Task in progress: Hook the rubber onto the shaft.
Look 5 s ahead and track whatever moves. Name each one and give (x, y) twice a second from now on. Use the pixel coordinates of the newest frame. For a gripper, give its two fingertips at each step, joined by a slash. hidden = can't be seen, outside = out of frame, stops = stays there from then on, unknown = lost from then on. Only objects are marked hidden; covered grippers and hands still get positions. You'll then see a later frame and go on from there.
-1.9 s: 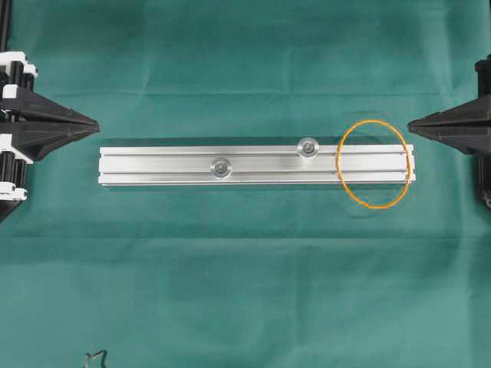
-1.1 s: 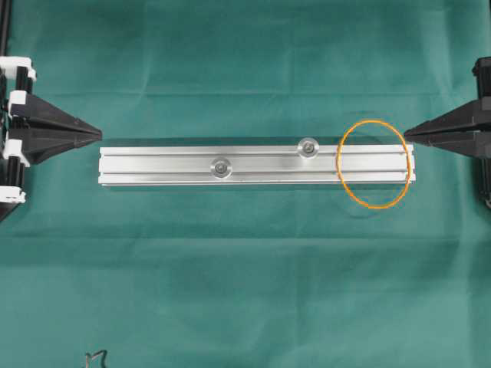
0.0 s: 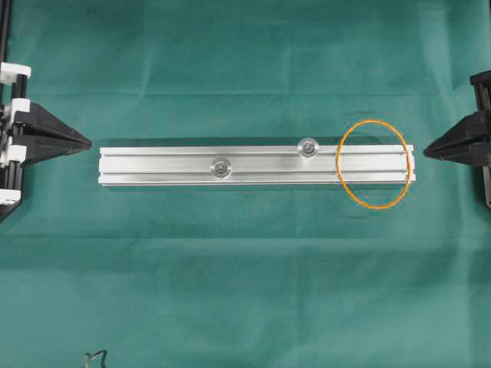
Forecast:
robot's right gripper: (427, 156)/(427, 154) (469, 162)/(468, 160) (476, 160)/(476, 158) (476, 162)/(476, 156) (478, 187)/(474, 131) (478, 187)/(474, 131) (459, 188)/(455, 132) (420, 188)/(417, 132) (405, 188)/(402, 132) (405, 188)/(401, 132) (402, 192)/(399, 137)

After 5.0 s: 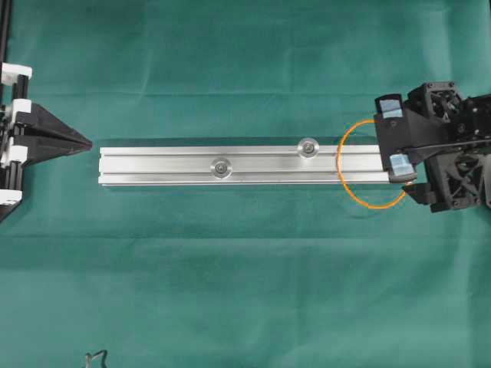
orange rubber ring: (374, 164) (374, 164) (374, 164) (374, 164) (374, 164) (373, 165) (373, 166) (378, 166) (390, 167) (394, 156) (393, 147)
robot's right gripper: (402, 193)/(399, 138) (393, 211)/(389, 159) (384, 226)/(379, 176) (382, 237)/(376, 188) (380, 237)/(375, 189) (379, 223)/(377, 203) (379, 214)/(379, 211) (383, 214)/(382, 210) (399, 208)/(399, 205) (408, 195)/(408, 191) (414, 186)/(413, 181)

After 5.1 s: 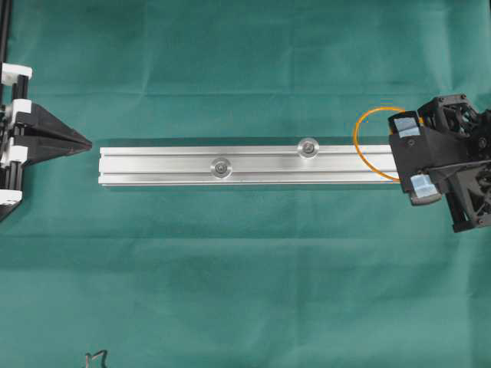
orange rubber ring: (393, 145) (378, 144) (363, 143) (339, 143) (310, 143) (310, 143) (310, 143) (310, 143) (310, 148) (311, 153) (311, 153)
robot's right gripper: (414, 185)/(413, 180) (414, 184)/(413, 180) (391, 182)/(390, 178) (348, 185)/(348, 181) (325, 185)/(324, 181) (325, 184)/(324, 180) (325, 184)/(324, 180) (325, 184)/(324, 180) (321, 187)/(321, 183) stops

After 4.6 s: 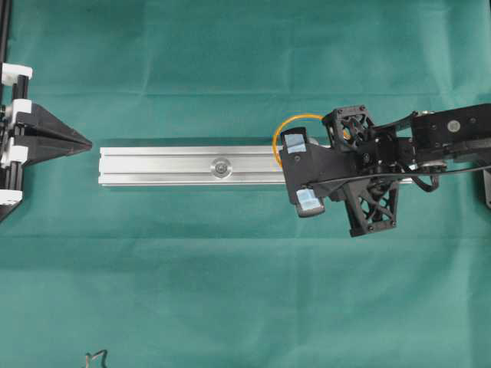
orange rubber ring: (311, 153) (311, 153) (311, 153) (311, 160) (312, 168) (315, 177) (319, 185) (318, 186) (317, 186) (314, 186) (310, 186)
robot's right gripper: (323, 189)/(323, 185) (323, 189)/(323, 185) (323, 189)/(322, 185) (324, 195)/(323, 191) (325, 203)/(324, 199) (327, 213)/(326, 209) (330, 227)/(329, 223) (328, 234)/(327, 230) (317, 236)/(317, 232) (307, 238)/(308, 234) (305, 237)/(307, 234)

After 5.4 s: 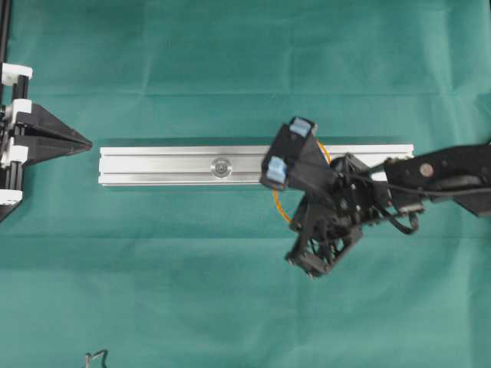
orange rubber ring: (305, 183) (286, 167) (277, 159) (268, 153) (263, 152) (261, 152) (260, 152) (259, 153) (259, 154) (260, 157) (263, 160)
robot's right gripper: (295, 232)/(297, 229) (257, 202)/(260, 199) (239, 187)/(241, 185) (219, 173)/(222, 170) (208, 171)/(211, 169) (203, 169)/(205, 167) (198, 173)/(200, 171) (197, 177)/(200, 175) (196, 181)/(199, 179) (202, 189)/(205, 188) (217, 191)/(220, 190)

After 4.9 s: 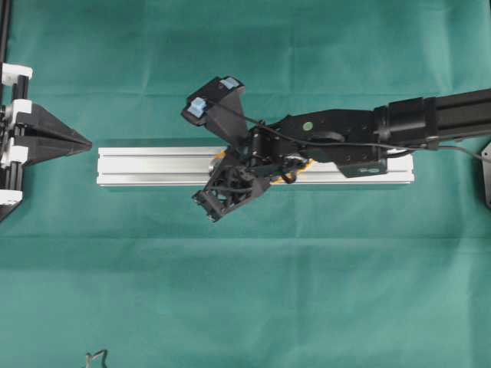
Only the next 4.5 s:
robot's right gripper: (214, 192)/(217, 190) (231, 192)/(233, 190) (247, 189)/(250, 187) (253, 189)/(255, 187) (237, 201)/(271, 174) (237, 198)/(270, 171) (244, 186)/(276, 156) (248, 181)/(279, 148) (260, 188)/(274, 141) (266, 191)/(269, 140)

